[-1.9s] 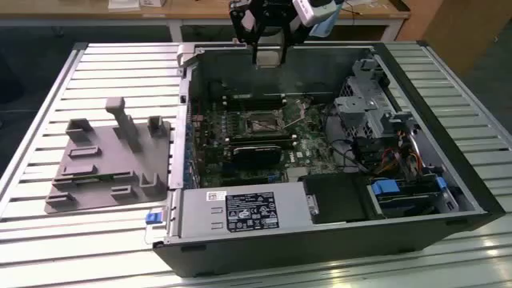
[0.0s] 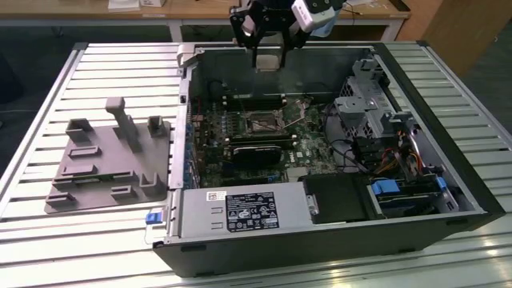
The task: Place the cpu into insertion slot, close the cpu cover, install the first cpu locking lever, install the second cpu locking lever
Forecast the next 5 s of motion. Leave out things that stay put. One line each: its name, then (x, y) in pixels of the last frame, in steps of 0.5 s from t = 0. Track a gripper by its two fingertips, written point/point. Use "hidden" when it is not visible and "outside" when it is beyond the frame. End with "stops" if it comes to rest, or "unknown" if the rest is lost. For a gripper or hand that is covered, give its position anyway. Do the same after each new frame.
silver square CPU: (268, 62) (268, 66) (267, 70) (267, 74) (266, 77) (266, 81) (266, 83) (266, 85) (266, 88) (266, 90) (266, 92)
gripper: (279, 70)/(256, 70) (278, 74)/(256, 74) (277, 78)/(255, 78) (277, 81)/(255, 81) (276, 84)/(255, 84) (276, 88)/(255, 88) (276, 90)/(255, 90) (276, 92)/(255, 92) (276, 95)/(255, 93) (276, 97)/(256, 94) (276, 99)/(256, 95)

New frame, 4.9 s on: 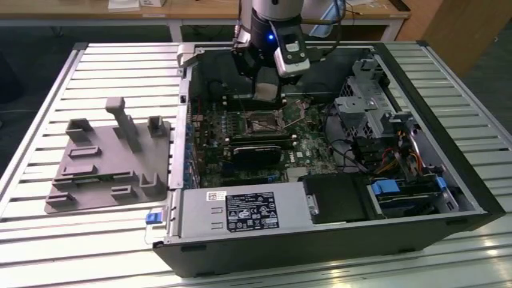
silver square CPU: (266, 92) (266, 93) (266, 94) (266, 96) (266, 97) (266, 98) (266, 99) stops
gripper: (276, 99)/(256, 95) (277, 101)/(257, 96) (277, 103)/(258, 97) (277, 104)/(259, 97) (277, 106)/(260, 98) (277, 108)/(261, 98) (277, 109)/(262, 98) (277, 110)/(263, 99) (277, 112)/(264, 99) stops

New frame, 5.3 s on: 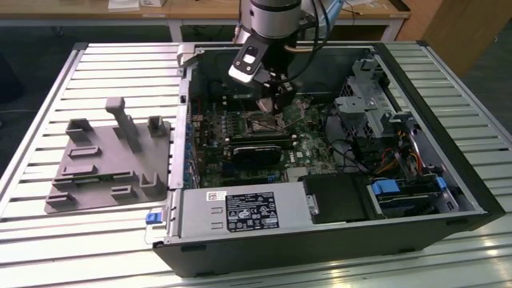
silver square CPU: (266, 105) (267, 107) (267, 109) (268, 111) (268, 113) (268, 115) (268, 117) (267, 118) stops
gripper: (276, 116)/(267, 102) (275, 119)/(268, 105) (274, 121)/(268, 107) (272, 122)/(267, 108) (271, 124)/(266, 110) (271, 126)/(266, 112) (270, 128)/(266, 114) stops

